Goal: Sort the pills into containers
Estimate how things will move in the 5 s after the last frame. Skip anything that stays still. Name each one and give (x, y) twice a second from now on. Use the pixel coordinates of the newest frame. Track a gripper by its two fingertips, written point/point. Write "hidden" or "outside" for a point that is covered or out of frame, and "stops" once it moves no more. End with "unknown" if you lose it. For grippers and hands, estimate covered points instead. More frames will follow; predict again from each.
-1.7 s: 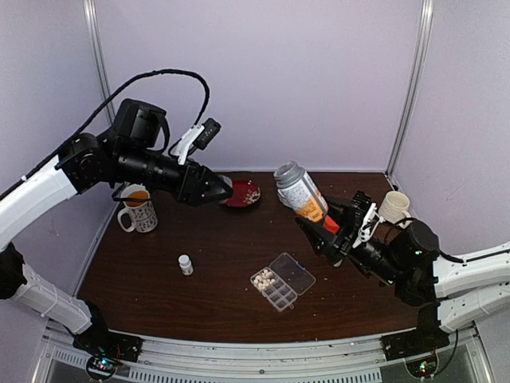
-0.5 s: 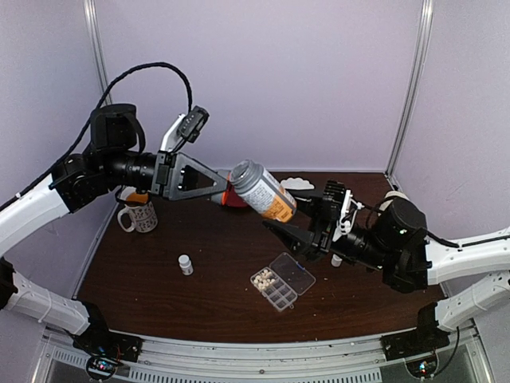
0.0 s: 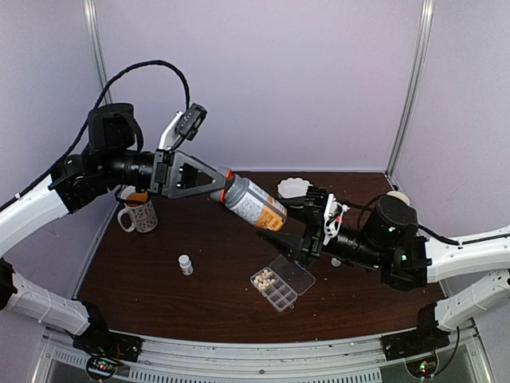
grey pill bottle with orange label: (254, 203) (248, 208) (251, 211) (254, 209) (255, 213) (253, 230) (250, 246) (257, 235) (265, 216) (262, 211) (257, 213)
grey bottle cap with orange rim: (221, 184) (216, 194) (221, 200) (226, 198) (227, 203) (224, 221) (221, 239) (229, 227) (239, 207) (236, 203) (231, 205)
robot's left gripper: (231, 183)/(227, 183) (226, 195)/(225, 195) (228, 202)/(230, 201) (230, 201)/(236, 199) (239, 197)/(241, 198) (243, 211)/(237, 232) (233, 229)/(222, 255) (240, 205)/(226, 257) (211, 174)/(216, 221) (222, 167)/(227, 186) (223, 187)/(233, 196)
robot's right gripper: (256, 231)/(267, 205) (251, 233)/(261, 205) (253, 229)/(264, 204) (259, 226)/(270, 203) (262, 230)/(272, 204) (264, 254)/(265, 232) (260, 268)/(257, 249) (265, 257)/(262, 236) (273, 237)/(277, 213) (270, 233)/(276, 205) (265, 234)/(272, 207)

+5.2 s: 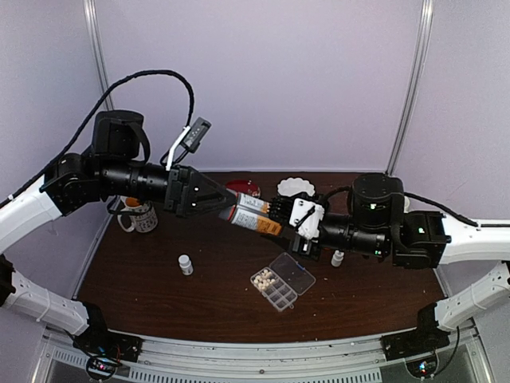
grey pill bottle with orange label: (254, 214) (252, 213) (251, 218) (250, 223) (249, 230) (251, 233) (262, 222) (268, 209) (265, 211) (262, 212) (261, 213)
grey bottle cap with orange rim: (229, 205) (226, 204) (224, 210) (222, 216) (221, 226) (223, 229) (235, 215) (243, 201) (240, 203) (236, 204) (234, 205)
robot's left gripper: (226, 192)/(236, 200) (229, 197)/(236, 202) (232, 202)/(236, 207) (231, 208)/(227, 231) (232, 220)/(223, 247) (229, 208)/(218, 253) (208, 158)/(220, 206) (225, 176)/(236, 190) (233, 193)/(241, 200) stops
robot's right gripper: (261, 234)/(269, 207) (259, 232)/(267, 205) (258, 236)/(265, 209) (258, 250)/(258, 225) (258, 258)/(256, 236) (261, 257)/(259, 234) (276, 239)/(278, 215) (276, 231)/(282, 205) (273, 234)/(279, 208) stops

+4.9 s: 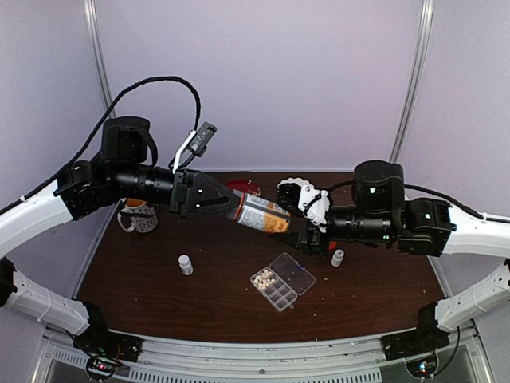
grey pill bottle with orange label: (261, 213) (261, 213) (259, 213) (255, 222) (252, 227) (249, 222) (247, 215) (229, 207) (211, 212) (204, 215) (206, 220)
grey bottle cap with orange rim: (234, 205) (234, 205) (233, 205) (227, 218) (223, 226) (223, 218) (223, 208) (213, 198) (205, 199) (203, 201) (204, 206)
robot's left gripper: (235, 196)/(241, 202) (235, 199)/(240, 207) (236, 203)/(239, 207) (233, 209)/(234, 221) (230, 218)/(225, 243) (225, 209)/(221, 236) (228, 197)/(226, 222) (211, 190)/(221, 205) (202, 204)/(215, 212) (197, 204)/(210, 210) (197, 209)/(213, 215)
robot's right gripper: (269, 234)/(275, 208) (269, 234)/(275, 208) (267, 234)/(273, 208) (265, 240)/(268, 213) (264, 246)/(264, 219) (259, 243)/(259, 217) (255, 245)/(256, 220) (269, 248)/(284, 208) (276, 220)/(302, 192) (281, 220)/(309, 194) (281, 223)/(309, 196)

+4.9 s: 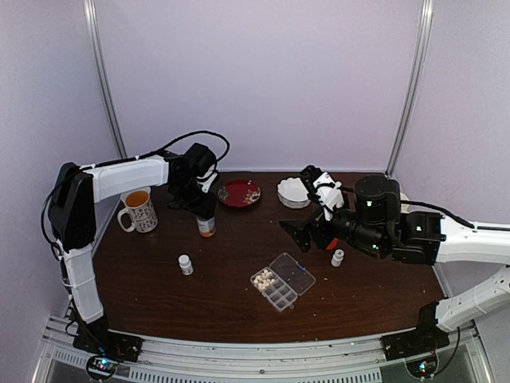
small white pill bottle: (186, 266) (186, 266) (186, 266) (186, 266) (186, 266) (186, 266) (194, 258) (218, 236) (238, 216) (246, 212) (250, 214)
small white bottle cap: (184, 259) (184, 259) hidden hidden hidden hidden hidden hidden (226, 211) (232, 205) (236, 208)
robot's left gripper: (198, 209)/(212, 215) (188, 209)/(214, 220) (173, 237)/(196, 246) (174, 253)/(192, 259) (177, 256)/(191, 261) (179, 259)/(189, 262) (182, 260)/(190, 263) (211, 229)/(217, 231) (225, 209)/(226, 211) (233, 204)/(232, 207) (237, 207)/(235, 210)
robot's right gripper: (281, 222)/(309, 196) (283, 225)/(310, 198) (277, 222)/(307, 202) (277, 221)/(307, 203) (278, 223)/(308, 205) (278, 223)/(308, 205) (278, 223)/(308, 205) (282, 224)/(310, 204) (290, 203)/(315, 187) (264, 237)/(274, 211) (255, 234)/(262, 209)

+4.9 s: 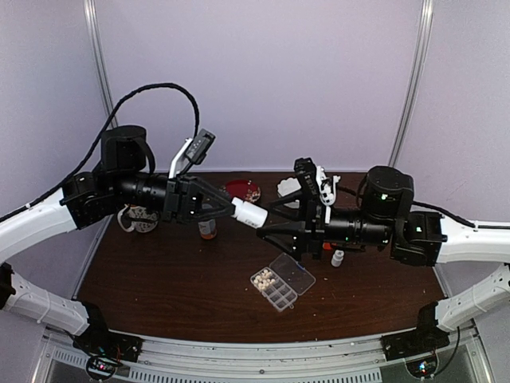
small white pill bottle: (250, 214) (251, 215) (251, 211) (253, 219) (253, 231) (252, 241) (237, 244) (233, 241) (229, 242) (228, 243) (234, 235)
small white bottle cap: (236, 207) (237, 208) (238, 204) (241, 214) (240, 225) (237, 237) (222, 240) (217, 236) (213, 238) (213, 240) (218, 230)
robot's left gripper: (237, 207)/(235, 210) (238, 208)/(237, 211) (237, 203)/(238, 205) (240, 215)/(244, 210) (225, 182)/(224, 196) (217, 202)/(206, 257) (217, 216)/(210, 248) (217, 225)/(210, 252) (216, 230)/(211, 250) (216, 235)/(212, 249) (222, 231)/(216, 247)
robot's right gripper: (256, 233)/(263, 208) (254, 229)/(257, 216) (253, 225)/(259, 210) (259, 232)/(266, 216) (272, 234)/(279, 219) (256, 255)/(259, 241) (243, 257)/(245, 243) (238, 253)/(241, 239) stops

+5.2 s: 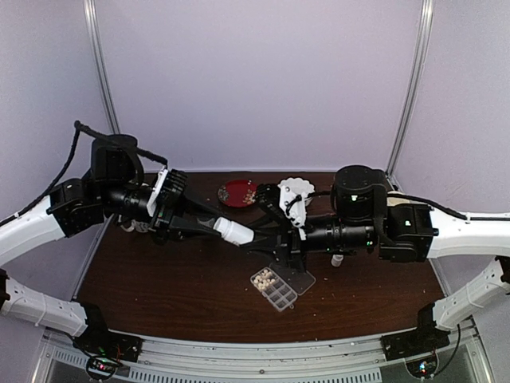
small white pill bottle: (236, 232) (247, 208) (258, 196) (266, 195) (281, 239) (292, 277) (292, 288) stops
small white bottle cap: (221, 226) (234, 200) (237, 190) (221, 189) (206, 202) (194, 214) (186, 217) (190, 220) (196, 225) (201, 229) (203, 230)
robot's left gripper: (226, 220)/(222, 234) (241, 188)/(243, 193) (246, 187)/(250, 185) (219, 180)/(222, 178) (204, 201)/(210, 202) (189, 205)/(197, 206) (182, 211)/(190, 212) (190, 216)/(197, 218) (195, 219)/(202, 222) (200, 224)/(206, 227) (202, 225)/(208, 228)
robot's right gripper: (240, 245)/(243, 230) (252, 215)/(260, 202) (260, 211)/(270, 197) (269, 207)/(279, 195) (283, 241)/(292, 229) (295, 291)/(301, 281) (297, 299)/(303, 291) (295, 300)/(301, 292) (296, 301)/(303, 293) (296, 299)/(303, 291) (296, 297)/(303, 288)

